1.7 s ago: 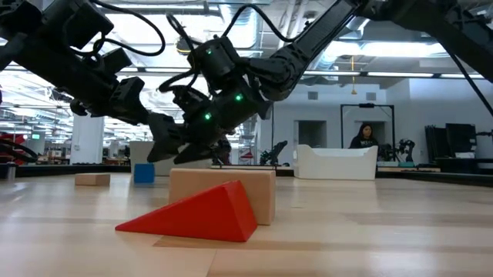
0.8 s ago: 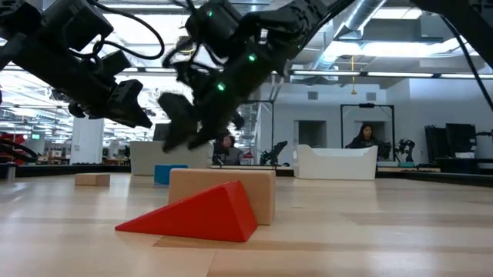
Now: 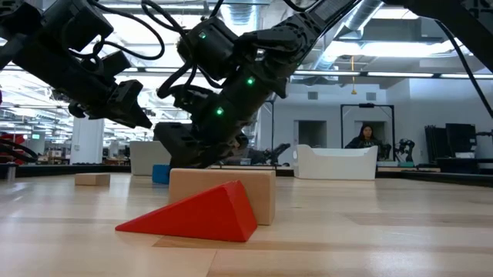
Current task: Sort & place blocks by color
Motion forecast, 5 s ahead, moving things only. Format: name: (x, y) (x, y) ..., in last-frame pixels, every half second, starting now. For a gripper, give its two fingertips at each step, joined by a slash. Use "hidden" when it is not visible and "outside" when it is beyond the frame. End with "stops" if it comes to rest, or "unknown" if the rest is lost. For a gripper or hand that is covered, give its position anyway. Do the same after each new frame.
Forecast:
blue block: (169, 175) (176, 170) (200, 152) (222, 121) (231, 102) (231, 99) (227, 98) (202, 102) (181, 113) (165, 135) (163, 135)
robot's left gripper: (136, 125)/(150, 125) (137, 126)/(151, 127) (137, 129)/(149, 130) (171, 114)/(177, 112) (214, 110)/(215, 109) (222, 102)/(223, 98) (222, 100)/(223, 98) (207, 107)/(210, 107) (168, 104)/(174, 104) (158, 132)/(165, 130) (153, 128)/(162, 126)
robot's right gripper: (169, 178)/(191, 173) (171, 184)/(180, 183) (208, 158)/(215, 158) (239, 122)/(242, 124) (240, 110)/(239, 112) (244, 116)/(242, 117) (243, 111)/(240, 113) (258, 131)/(262, 129) (272, 147)/(280, 145) stops

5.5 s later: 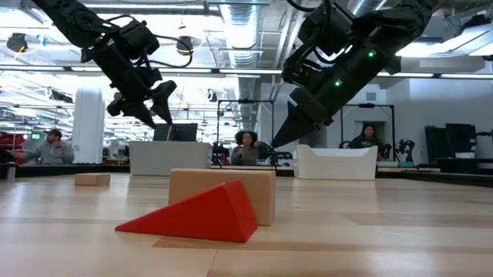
robot's left gripper: (156, 126)/(170, 123) (184, 94)/(198, 90) (184, 85)/(189, 79) (199, 88)/(206, 83) (228, 110)/(236, 108) (250, 84)/(254, 82) (260, 75)/(266, 76) (259, 77)/(266, 78) (259, 77)/(266, 78) (258, 81)/(265, 82) (255, 91)/(263, 90)
robot's right gripper: (272, 147)/(280, 145) (258, 128)/(262, 135) (280, 94)/(279, 106) (284, 132)/(280, 140) (371, 171)/(362, 169) outside outside outside outside outside (399, 101)/(390, 99)

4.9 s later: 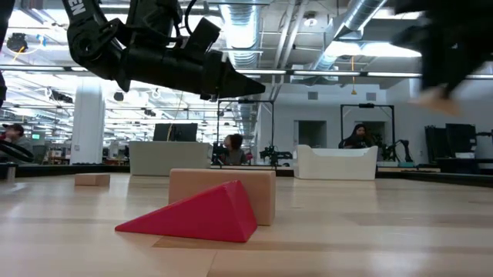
wooden wedge block: (437, 100) (335, 120) (342, 156) hidden hidden hidden hidden hidden hidden hidden hidden
robot's left gripper: (256, 90)/(264, 89) (253, 96)/(261, 98) (248, 111)/(255, 115) (245, 114)/(252, 120) (242, 122)/(249, 127) (225, 134)/(235, 140) (185, 105)/(196, 105) (160, 79)/(170, 77) (156, 80)/(168, 78) (152, 82)/(165, 81) (152, 82)/(164, 82)
robot's right gripper: (438, 101)/(422, 101) (334, 119)/(335, 117) (341, 162)/(345, 159) (332, 168)/(337, 165) (331, 168)/(339, 165) (317, 157)/(325, 156) (286, 117)/(294, 121) (223, 93)/(231, 103) (137, 121)/(156, 128) (84, 161)/(112, 162) (84, 189)/(111, 186)

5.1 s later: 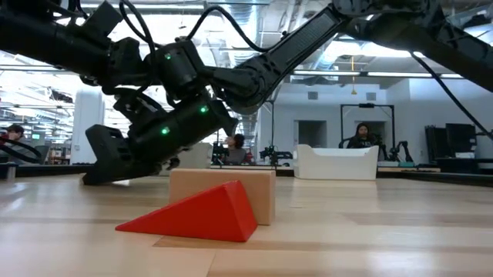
flat wooden block: (97, 179) (183, 157) (295, 126) (334, 143) hidden hidden hidden hidden hidden hidden hidden
robot's left gripper: (151, 82)/(164, 82) (146, 80)/(159, 80) (157, 85)/(168, 83) (165, 92)/(174, 89) (165, 92)/(173, 89) (164, 92)/(173, 90) (164, 92)/(173, 90) (165, 92)/(173, 89) (167, 93)/(176, 91) (172, 107)/(177, 105) (173, 117)/(167, 114)
robot's right gripper: (90, 191)/(110, 188) (172, 161)/(179, 163) (295, 126)/(301, 127) (331, 140)/(337, 140) (345, 170)/(351, 169) (335, 158)/(348, 156) (312, 130)/(324, 131) (269, 96)/(282, 106) (238, 97)/(249, 107) (203, 84)/(217, 98) (218, 49)/(234, 85)

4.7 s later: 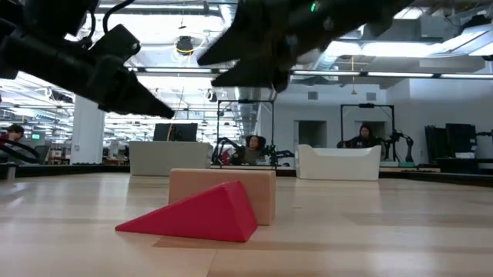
thick rectangular wooden block: (222, 196) (222, 196) (222, 196) (221, 166) (220, 137) (219, 107) (262, 99) (305, 91) (230, 122) (196, 95) (267, 105)
robot's left gripper: (173, 115)/(175, 114) (172, 116)/(162, 112) (171, 116)/(159, 112) (163, 120)/(150, 116) (162, 120)/(150, 115) (159, 108)/(135, 97) (163, 105)/(143, 96) (163, 114)/(150, 107) (166, 103)/(152, 92) (171, 89)/(150, 73) (171, 89)/(151, 72)
robot's right gripper: (197, 65)/(212, 87) (232, 30)/(247, 76) (248, 139)/(260, 161) (241, 195)/(253, 197) (236, 190)/(243, 192) (229, 111)/(240, 117) (272, 95)/(280, 96) (309, 91)/(316, 91) (241, 122)/(248, 125) (207, 97)/(216, 104) (277, 115)/(282, 113)

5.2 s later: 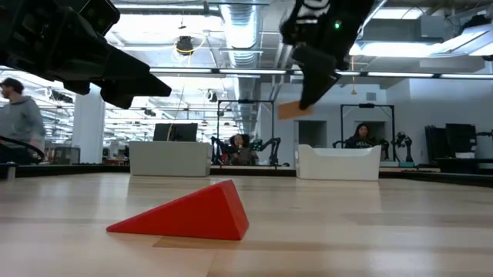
thick rectangular wooden block: (295, 109) (333, 135) (346, 156) hidden hidden hidden hidden hidden hidden hidden hidden
red wedge block: (192, 214) (192, 214) (192, 214) (192, 214) (192, 214) (192, 214) (192, 214) (192, 214) (192, 214) (152, 178) (92, 124)
robot's left gripper: (171, 90)/(150, 73) (167, 107)/(151, 95) (167, 110)/(150, 98) (167, 110)/(153, 99) (166, 116)/(161, 111) (164, 119)/(159, 113) (164, 89)/(141, 66) (155, 61)/(119, 28) (142, 57)/(97, 19) (141, 65)/(101, 28) (97, 42)/outside
robot's right gripper: (302, 110)/(306, 107) (336, 134)/(342, 131) (351, 164)/(356, 160) (349, 168)/(357, 161) (342, 138)/(351, 131) (333, 89)/(343, 90) (312, 61)/(317, 76) (260, 96)/(269, 111) (201, 188)/(224, 185) (203, 216)/(217, 210) (77, 78)/(100, 95)

